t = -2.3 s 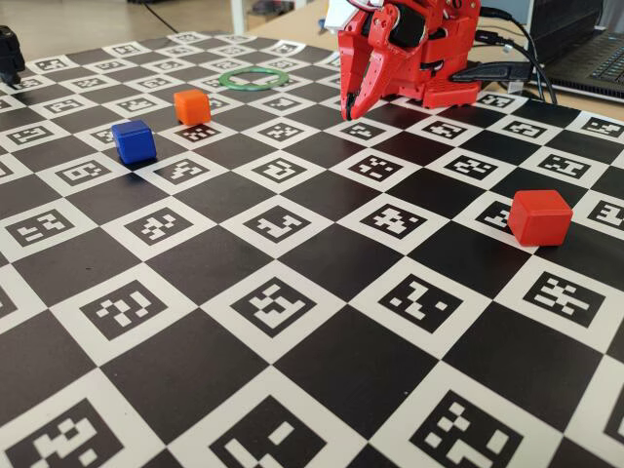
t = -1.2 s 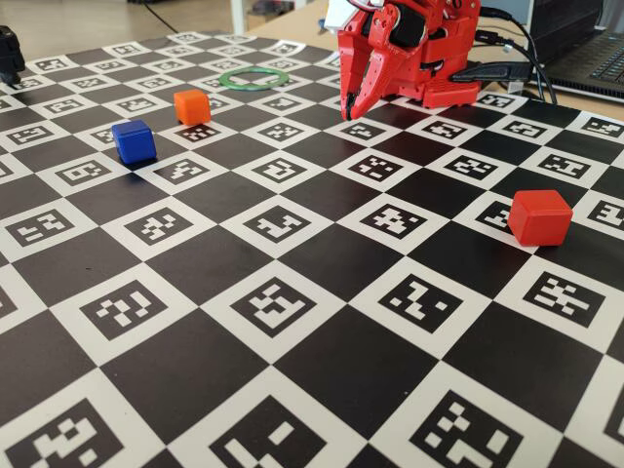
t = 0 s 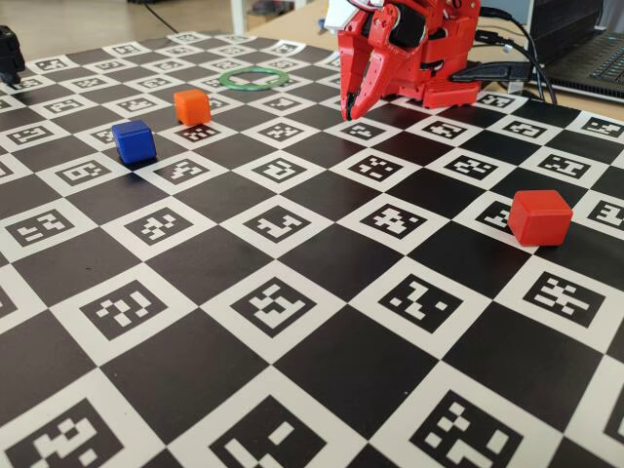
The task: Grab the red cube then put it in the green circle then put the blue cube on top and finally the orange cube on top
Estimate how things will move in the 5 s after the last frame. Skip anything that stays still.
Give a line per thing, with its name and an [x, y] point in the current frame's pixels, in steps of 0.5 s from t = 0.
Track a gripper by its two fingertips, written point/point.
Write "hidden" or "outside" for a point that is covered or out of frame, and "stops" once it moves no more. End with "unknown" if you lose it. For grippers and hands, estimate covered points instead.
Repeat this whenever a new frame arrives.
red robot gripper: [353, 118]/[346, 119] [353, 118]/[346, 119] [353, 118]/[346, 119] [358, 90]/[352, 91] [362, 73]/[356, 74] outside outside [536, 51]/[498, 36] [580, 128]/[529, 91] [583, 184]/[545, 132] [597, 230]/[553, 170]

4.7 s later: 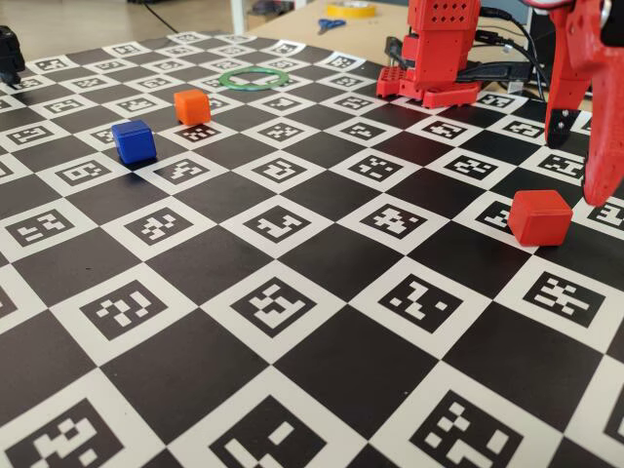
red cube: [539, 217] [539, 217] [539, 217] [539, 217] [537, 216] [535, 205] [525, 164] [450, 81] [324, 9] hidden [235, 2]
red robot gripper: [594, 205]/[555, 148] [600, 248]/[552, 184] [579, 272]/[535, 207] [554, 272]/[523, 212] [542, 255]/[527, 211] [538, 241]/[528, 204] [532, 200]/[518, 166] [457, 114]/[446, 84] [319, 28]/[329, 15] outside [218, 14]/[245, 7]

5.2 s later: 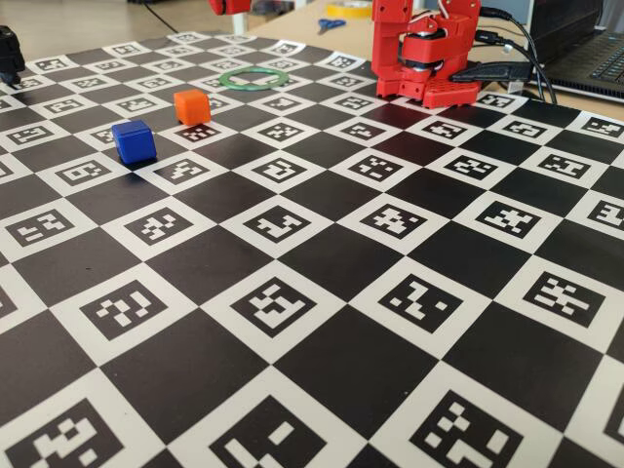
red cube: [235, 2] [248, 11] [250, 32] [256, 51] [256, 60] [256, 66] stops
red robot gripper: [218, 14]/[245, 7] [231, 23]/[258, 19] [235, 45]/[261, 39] [240, 63]/[266, 57] [240, 72]/[267, 66] [241, 78]/[267, 72] [235, 79]/[267, 72] [220, 73]/[267, 68] [207, 51]/[264, 53] [192, 19]/[252, 23] [178, 0]/[239, 5]

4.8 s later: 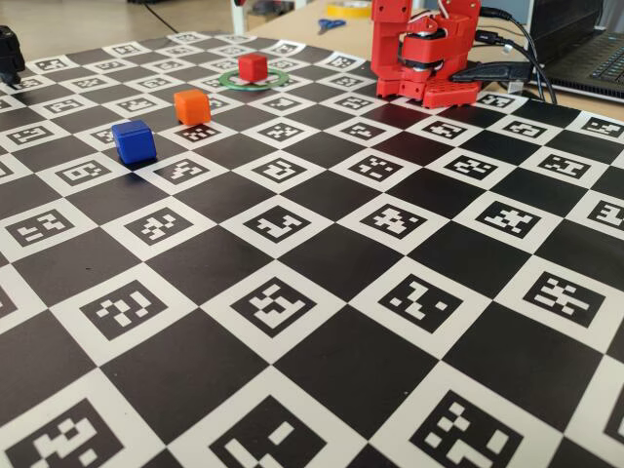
blue cube: [134, 141] [134, 141] [134, 141] [134, 141] [134, 141] [134, 141] [134, 141] [134, 141] [134, 141] [134, 141] [147, 138]
red robot gripper: [178, 0]/[239, 5] outside outside [57, 13]/[170, 29] [64, 66]/[172, 72] [69, 112]/[174, 110] [77, 141]/[178, 133] [81, 161]/[179, 149] [79, 158]/[171, 148] [97, 162]/[171, 149] [126, 160]/[171, 148]

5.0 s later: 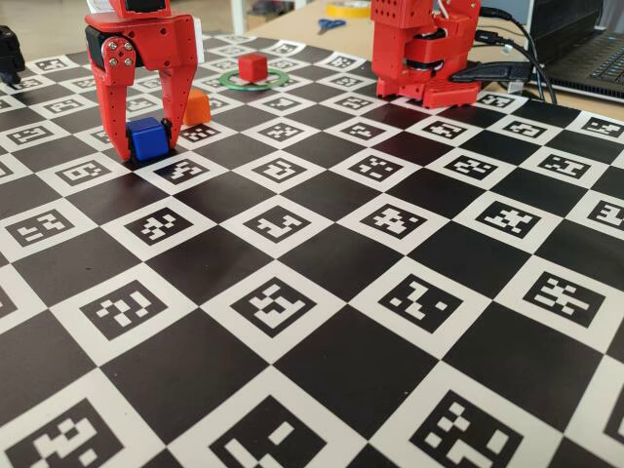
blue cube: [147, 138] [147, 138] [162, 89] [176, 1] [220, 1] [242, 5] [250, 10] [258, 16] [256, 22] [258, 33] [259, 39]
red robot gripper: [126, 160]/[171, 148] [126, 160]/[171, 148] [139, 108]/[185, 99] [151, 9]/[197, 10] [200, 7]/[237, 6] [225, 12]/[257, 9] [233, 21]/[264, 16] [242, 29]/[270, 23] [241, 36]/[268, 29] [243, 46]/[270, 39] [244, 53]/[270, 45]

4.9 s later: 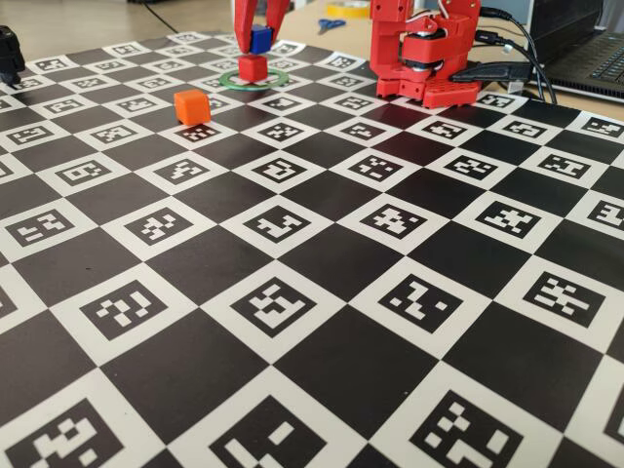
red robot gripper: [245, 53]/[271, 45] [240, 55]/[268, 47] [239, 57]/[269, 50] [230, 58]/[270, 53] [219, 51]/[272, 51] [229, 24]/[280, 28] outside outside outside outside [137, 60]/[221, 58]

